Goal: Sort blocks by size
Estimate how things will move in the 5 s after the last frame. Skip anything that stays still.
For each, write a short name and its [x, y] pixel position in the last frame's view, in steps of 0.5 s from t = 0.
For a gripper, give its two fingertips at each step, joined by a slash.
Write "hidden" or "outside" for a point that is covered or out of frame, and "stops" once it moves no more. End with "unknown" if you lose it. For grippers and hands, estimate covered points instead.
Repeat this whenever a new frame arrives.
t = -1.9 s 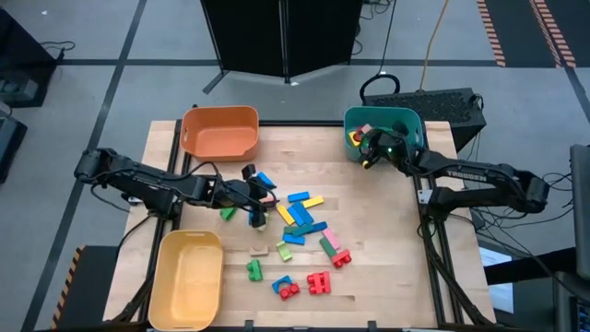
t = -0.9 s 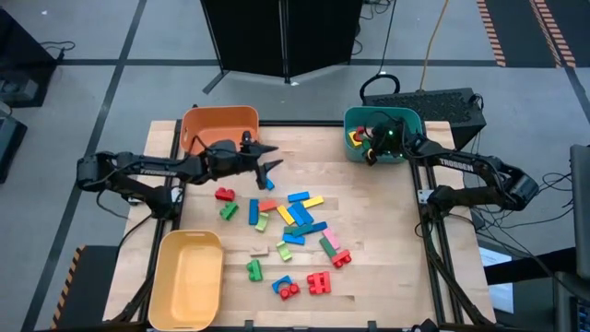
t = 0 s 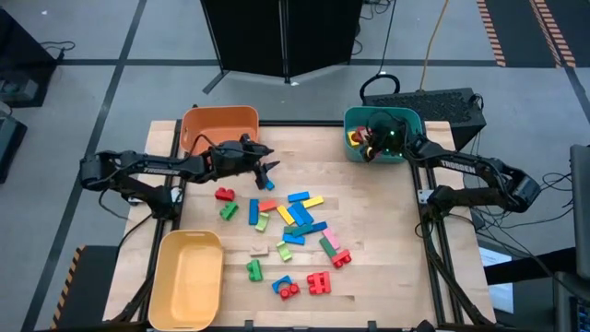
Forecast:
red-orange arch block: [267, 205] [267, 205] [267, 205] [267, 205] [267, 205] [268, 204] [272, 203] [281, 200] [289, 196] [296, 196] [299, 199]
robot's left gripper: [275, 152]/[280, 162] [273, 179]/[276, 189] [270, 193]/[273, 204] [266, 193]/[269, 206] [267, 196]/[271, 211] [269, 198]/[273, 211] [270, 201]/[272, 208] [283, 201]/[284, 207] [291, 195]/[291, 201] [298, 196]/[297, 201] [300, 200]/[299, 205]
robot's right gripper: [364, 136]/[366, 133] [349, 138]/[351, 134] [337, 154]/[338, 150] [325, 168]/[326, 164] [317, 175]/[319, 168] [317, 175]/[318, 168] [317, 175]/[318, 169] [316, 184]/[316, 177] [314, 198]/[313, 183] [308, 203]/[303, 188] [304, 204]/[299, 191]

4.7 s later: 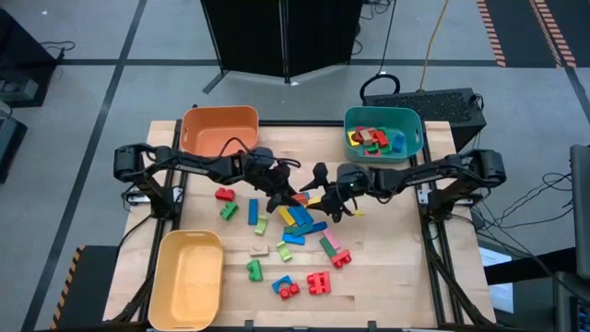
red-orange arch block: [299, 198] [300, 199] [300, 198] [306, 186] [329, 160] [351, 140] [366, 128] [374, 129] [377, 128] [375, 131] [374, 133]
robot's left gripper: [300, 199]/[299, 204] [300, 200]/[300, 205] [301, 199]/[300, 204] [298, 183]/[298, 192] [291, 170]/[291, 182] [289, 176]/[290, 189] [285, 177]/[288, 190] [283, 172]/[288, 184] stops
robot's right gripper: [306, 205]/[300, 191] [304, 203]/[300, 193] [304, 202]/[301, 194] [308, 188]/[307, 180] [334, 165]/[334, 157] [354, 147]/[356, 139] [370, 138]/[375, 131] [377, 137]/[383, 132] [378, 136]/[385, 132] [374, 133]/[382, 128] [369, 135]/[377, 129]

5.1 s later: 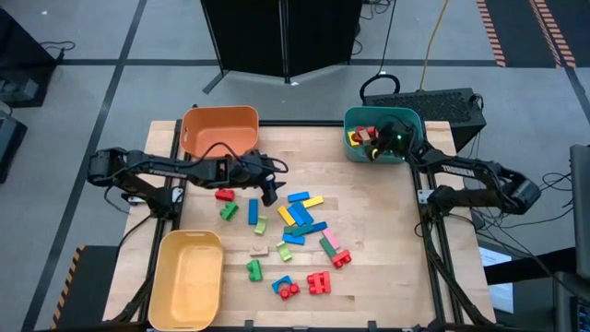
light green notched block: [261, 225] [261, 225] [261, 225] [262, 225] [265, 223] [269, 221] [277, 218] [291, 211] [297, 206] stops
robot's left gripper: [281, 171]/[286, 183] [277, 185]/[281, 197] [260, 196]/[266, 207] [262, 204]/[264, 217] [264, 212]/[263, 226] [265, 213]/[266, 217] [274, 208]/[275, 210] [291, 204]/[291, 205] stops
robot's right gripper: [368, 134]/[375, 128] [362, 131]/[370, 124] [353, 144]/[358, 136] [350, 149]/[354, 140] [349, 151]/[353, 142] [347, 155]/[351, 145] [337, 180]/[338, 169] [326, 206]/[325, 195] [313, 219]/[310, 209] [303, 218]/[299, 203] [298, 213]/[296, 204]

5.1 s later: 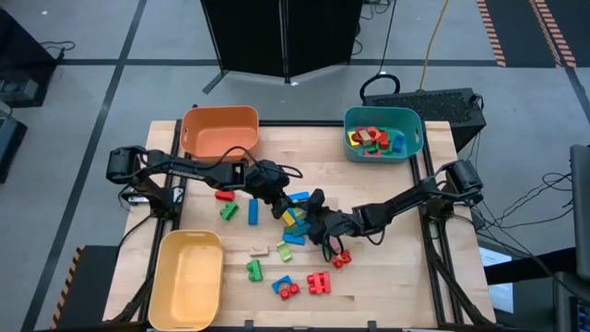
light green notched block: [298, 208] [299, 209] [299, 208] [308, 193] [324, 173] [347, 150] [362, 135] [371, 130] stops
robot's left gripper: [294, 204]/[295, 205] [294, 204]/[295, 205] [294, 201]/[295, 204] [292, 188]/[294, 195] [281, 182]/[283, 191] [277, 195]/[279, 205] [277, 202]/[279, 212] [278, 203]/[280, 212] [277, 205]/[280, 214] [277, 211]/[279, 221] [274, 229]/[275, 239]
robot's right gripper: [298, 213]/[296, 204] [298, 214]/[296, 209] [298, 213]/[296, 208] [302, 203]/[301, 197] [320, 177]/[321, 171] [351, 151]/[355, 144] [366, 141]/[371, 136] [369, 135]/[373, 130] [373, 131]/[381, 125] [369, 132]/[378, 126] [354, 147]/[359, 138]

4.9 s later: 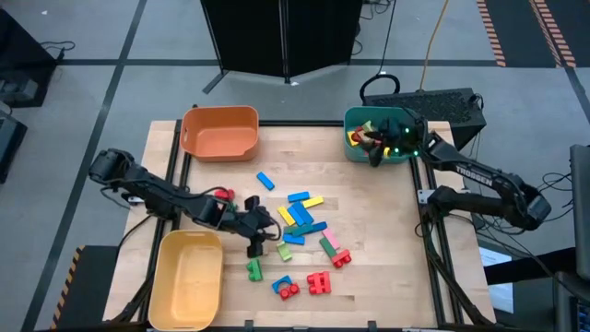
light green notched block: [284, 251] [284, 251] [285, 251] [286, 251] [287, 251] [295, 238] [301, 224] [305, 211] [308, 207] stops
robot's left gripper: [275, 225]/[276, 236] [279, 237]/[278, 248] [279, 237]/[281, 247] [283, 241]/[284, 248] [286, 243]/[286, 244] [293, 232]/[293, 233] [299, 219]/[299, 219] [301, 207]/[301, 208] [304, 199]/[304, 200] stops
robot's right gripper: [357, 143]/[363, 135] [343, 172]/[346, 161] [339, 184]/[342, 172] [329, 195]/[332, 183] [320, 208]/[321, 195] [319, 226]/[316, 211] [321, 235]/[318, 221] [320, 230]/[317, 217] [317, 217]/[315, 206] [313, 215]/[310, 203] [306, 214]/[303, 205]

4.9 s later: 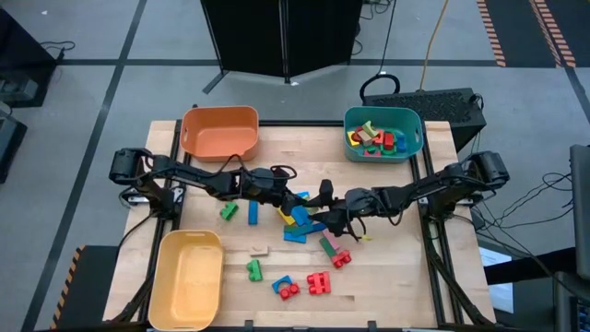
light green notched block: [311, 206] [311, 206] [315, 199] [328, 179] [348, 159] [365, 137] hidden hidden hidden hidden hidden
robot's left gripper: [305, 201]/[306, 201] [305, 201]/[306, 203] [303, 190]/[304, 193] [287, 181]/[288, 186] [277, 190]/[279, 195] [266, 193]/[269, 198] [262, 193]/[265, 198] [262, 193]/[264, 198] [262, 195]/[265, 201] [263, 205]/[265, 210] [258, 232]/[259, 238]
robot's right gripper: [307, 216]/[303, 205] [306, 213]/[304, 207] [308, 206]/[307, 200] [322, 184]/[322, 176] [341, 163]/[343, 155] [360, 140]/[363, 133] [369, 130]/[373, 125] [369, 135]/[373, 130] [366, 135]/[373, 126] [360, 130]/[367, 121] [345, 153]/[349, 142]

